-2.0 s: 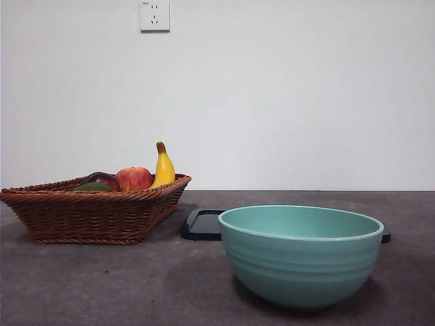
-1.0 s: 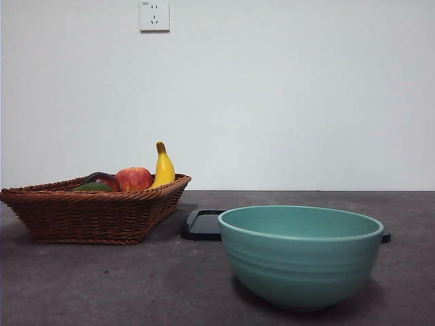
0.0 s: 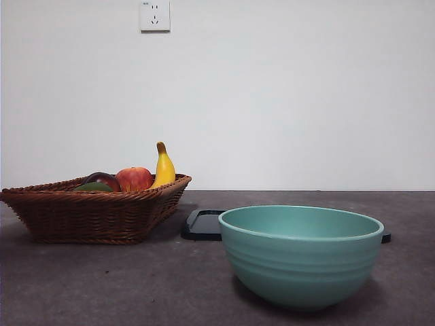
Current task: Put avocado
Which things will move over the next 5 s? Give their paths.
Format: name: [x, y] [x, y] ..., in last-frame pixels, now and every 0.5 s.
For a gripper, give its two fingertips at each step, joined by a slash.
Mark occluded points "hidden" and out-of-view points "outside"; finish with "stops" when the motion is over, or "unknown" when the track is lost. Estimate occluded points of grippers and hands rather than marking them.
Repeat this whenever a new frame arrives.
green avocado: [91, 200] [91, 200] [91, 200] [91, 200] [91, 200] [91, 200] [87, 200] [85, 192] [146, 128] [252, 145] [293, 227]
left gripper: outside outside outside [41, 98]/[93, 81] [55, 156]/[107, 153] [66, 193]/[114, 194] [67, 208]/[109, 208] [71, 196]/[109, 199] [132, 129]/[171, 133] [233, 151]/[284, 153] [271, 233]/[331, 243]

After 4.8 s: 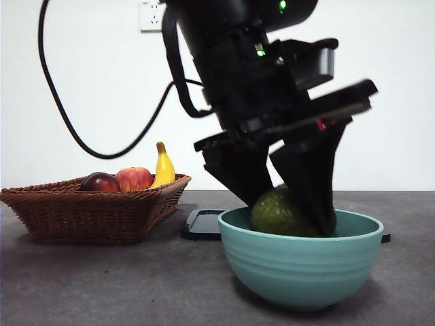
green avocado: [292, 222] [295, 235] [297, 246] [304, 246] [305, 247] [305, 247] [305, 247] [305, 247] [306, 244] [267, 220] [269, 147]
teal bowl: [300, 256] [298, 256] [296, 255] [300, 256] [300, 256] [300, 256] [300, 256] [300, 256] [302, 255] [271, 232] [268, 153]
left gripper: [271, 228]/[328, 238] [270, 243]/[334, 250] [268, 255]/[339, 260] [244, 125]/[303, 108] [131, 59]/[177, 23] [59, 79]/[88, 0] stops
right gripper: outside outside outside outside outside [425, 47]/[434, 77] [341, 144]/[382, 165] [314, 218]/[339, 223] [316, 225]/[325, 226] [306, 205]/[313, 206] [299, 138]/[304, 139]

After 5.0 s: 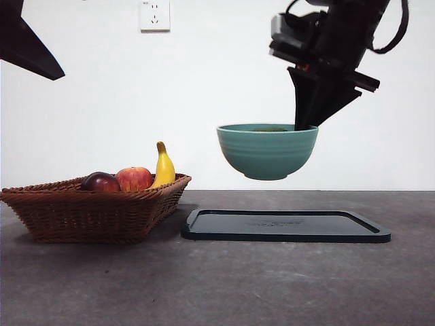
green avocado: [269, 145] [273, 196] [273, 200] stops
teal bowl: [268, 151] [273, 200] [273, 204] stops
left gripper: [61, 77]/[86, 0] [61, 77]/[86, 0] [61, 77]/[86, 0] [61, 77]/[86, 0] [64, 76]/[90, 0] [70, 62]/[88, 14] [76, 47]/[84, 31] [75, 27]/[81, 20] outside outside outside
right gripper: [299, 136]/[304, 137] [300, 187]/[305, 188] [296, 188]/[312, 189] [310, 47]/[329, 54] [392, 17]/[404, 29] outside outside outside outside outside outside

